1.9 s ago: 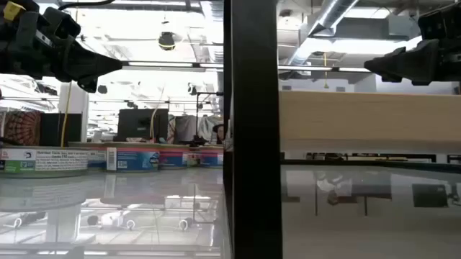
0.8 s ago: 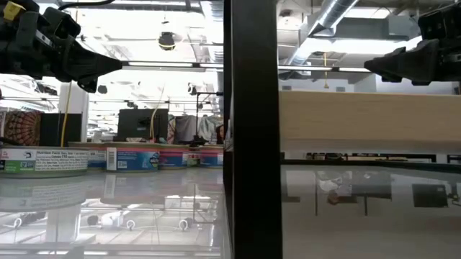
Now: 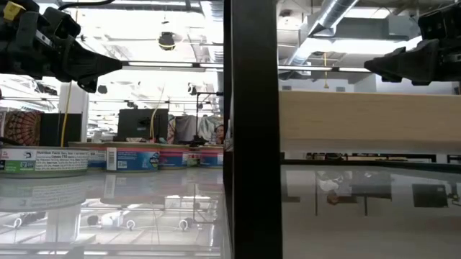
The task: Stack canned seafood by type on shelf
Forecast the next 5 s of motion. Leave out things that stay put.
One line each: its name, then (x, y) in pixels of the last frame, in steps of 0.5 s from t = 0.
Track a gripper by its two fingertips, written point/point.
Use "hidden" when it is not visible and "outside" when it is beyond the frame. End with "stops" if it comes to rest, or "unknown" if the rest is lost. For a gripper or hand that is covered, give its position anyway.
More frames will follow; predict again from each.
robot's left gripper: (120, 78)/(120, 78) (121, 78)/(121, 78) (124, 79)/(124, 79) (124, 74)/(124, 74) (127, 62)/(127, 62) (129, 68)/(129, 67) (132, 81)/(131, 78) (132, 86)/(132, 84) (131, 91)/(130, 89) stops
robot's right gripper: (373, 77)/(365, 78) (373, 77)/(365, 78) (373, 62)/(365, 68) (374, 42)/(366, 53) (340, 55)/(341, 62) (293, 66)/(295, 72) (238, 91)/(240, 96) (211, 121)/(216, 126) (229, 147)/(234, 150) (239, 161)/(239, 161) (252, 170)/(253, 170)

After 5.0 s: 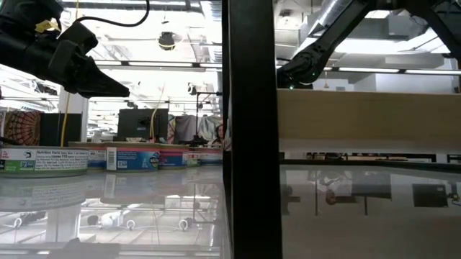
blue and pink seafood can: hidden hidden hidden hidden hidden hidden (278, 53) (301, 50) (354, 43) (405, 76) (429, 74)
robot's left gripper: (129, 94)/(129, 92) (129, 94)/(129, 92) (129, 95)/(129, 92) (129, 93)/(127, 90) (128, 98)/(127, 95) (129, 92)/(127, 88) (133, 68)/(129, 60) (143, 40)/(140, 30) (163, 51)/(162, 42) (161, 49)/(160, 41) (158, 47)/(156, 38)
robot's right gripper: (252, 170)/(253, 170) (258, 142)/(260, 142) (238, 124)/(246, 127) (230, 134)/(246, 134) (237, 157)/(251, 154) (244, 153)/(250, 150) (263, 83)/(265, 84) (302, 60)/(291, 61) (355, 65)/(336, 63) (413, 108)/(383, 96) outside/(419, 115)

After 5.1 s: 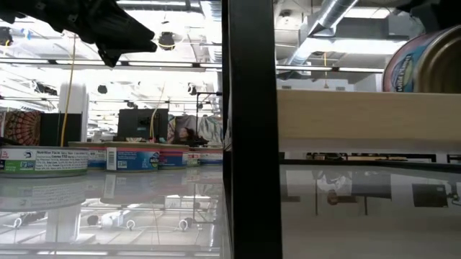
blue and pink seafood can: (434, 74) (446, 65) (430, 63) (416, 67) (402, 70) (408, 64) (408, 64) (418, 63) (434, 63) (438, 63) (438, 63)
robot's left gripper: (157, 46)/(155, 37) (155, 45)/(153, 36) (153, 50)/(150, 41) (152, 51)/(149, 42) (151, 54)/(148, 46) (150, 55)/(147, 47) (162, 13)/(160, 2) outside outside outside (386, 17)/outside
robot's right gripper: outside/(420, 111) outside/(432, 117) outside/(414, 124) (453, 138)/(396, 130) (439, 122)/(384, 106) (434, 106)/(380, 93) (408, 43)/(363, 56) outside/(346, 15) outside outside outside

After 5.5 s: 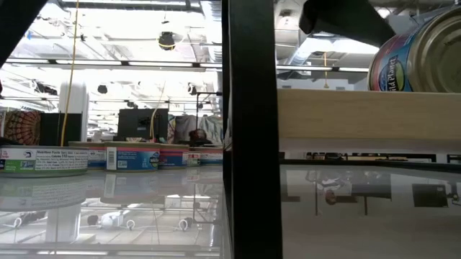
blue and pink seafood can: (439, 63) (440, 64) (436, 65) (430, 69) (431, 60) (440, 50) (437, 56) (427, 57) (421, 55) (436, 58) (444, 84)
robot's left gripper: (392, 52)/outside (392, 59)/outside (411, 53)/outside (421, 70)/outside (420, 60)/(430, 68) outside (456, 49)/(422, 80) (442, 59)/(407, 86) (438, 30)/(413, 49) (448, 14)/(419, 33) (404, 43)/(365, 71)

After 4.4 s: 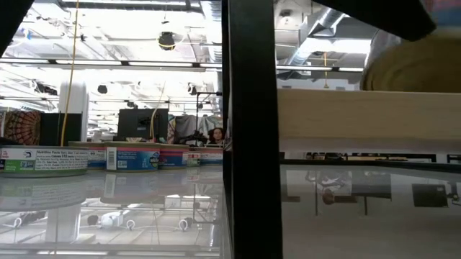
blue and pink seafood can: (435, 50) (441, 83) (456, 87) stops
robot's left gripper: (443, 17)/(416, 39) (407, 41)/(368, 68) outside outside outside (182, 30)/(175, 23) (157, 74)/(151, 74) (151, 94)/(150, 103) (144, 96)/(143, 106) (149, 92)/(145, 98) (146, 88)/(147, 96)
robot's right gripper: outside outside outside outside/(373, 8) (372, 16)/(367, 28) (313, 16)/(312, 28) (223, 72)/(228, 80) (176, 111)/(183, 115) (163, 110)/(171, 113) (185, 124)/(196, 129) (210, 140)/(225, 140)

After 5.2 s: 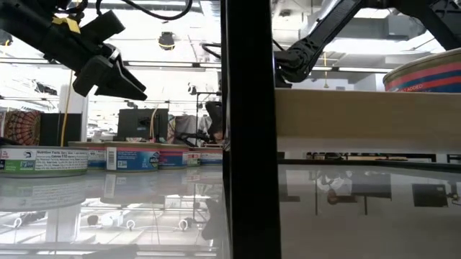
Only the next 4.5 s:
blue and pink seafood can: (209, 156) (211, 156) (218, 152) (224, 149) stops
robot's left gripper: (146, 88)/(147, 96) (146, 89)/(147, 97) (146, 89)/(147, 97) (146, 90)/(146, 98) (147, 92)/(146, 98) (147, 92)/(146, 98) (147, 92)/(146, 98) (147, 92)/(146, 98) (150, 90)/(150, 94) (182, 100)/(187, 102)
robot's right gripper: (211, 137)/(226, 136) (222, 156)/(236, 151) (248, 172)/(260, 164) (253, 130)/(265, 125) (247, 128)/(259, 125) (240, 122)/(251, 118) (232, 112)/(242, 110) (221, 113)/(231, 111) (227, 115)/(235, 114) (259, 113)/(266, 112)

